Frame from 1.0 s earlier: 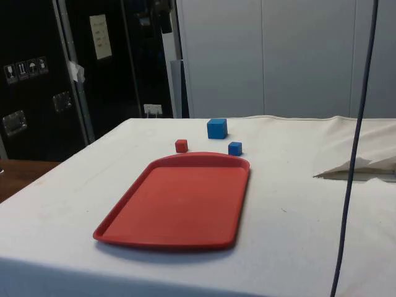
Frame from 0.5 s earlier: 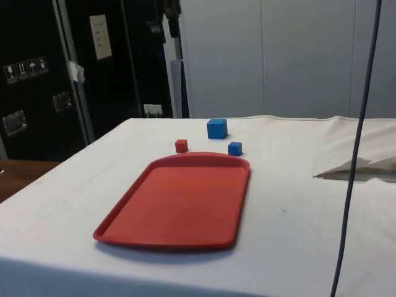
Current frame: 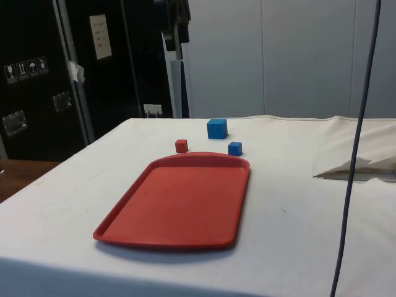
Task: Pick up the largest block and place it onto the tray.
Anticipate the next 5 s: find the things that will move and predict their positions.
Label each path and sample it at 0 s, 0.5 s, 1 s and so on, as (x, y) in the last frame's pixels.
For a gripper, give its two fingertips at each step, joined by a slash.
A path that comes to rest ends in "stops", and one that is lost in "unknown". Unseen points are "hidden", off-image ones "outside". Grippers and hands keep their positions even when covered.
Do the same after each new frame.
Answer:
large blue cube: (217, 129) (217, 129) (217, 129) (217, 129) (217, 129) (217, 129) (217, 129) (217, 129) (216, 125) (215, 120) (213, 115)
black two-finger gripper: (171, 50)/(184, 42) (181, 56)/(193, 46) (193, 70)/(203, 59) (202, 86)/(211, 74) (208, 99)/(218, 88) (209, 107)/(218, 97) (210, 113)/(219, 104) (211, 120)/(220, 111) (211, 122)/(219, 113) (210, 120)/(218, 111) (208, 117)/(217, 109)

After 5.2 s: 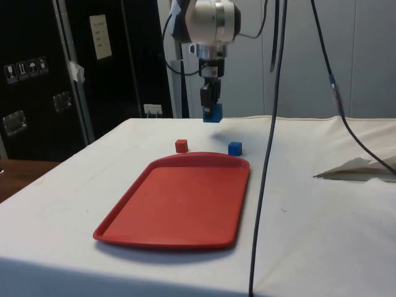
large blue cube: (212, 113) (202, 108) (195, 111) (186, 113) (176, 108) (169, 103) (167, 110) (171, 130) (175, 151) (177, 167) (178, 177)
black two-finger gripper: (208, 116)/(216, 108) (197, 113)/(206, 104) (189, 115)/(198, 106) (181, 117)/(190, 107) (171, 112)/(180, 103) (163, 107)/(173, 97) (162, 115)/(172, 104) (165, 137)/(176, 125) (169, 159)/(179, 145) (170, 176)/(181, 160) (170, 185)/(181, 167)

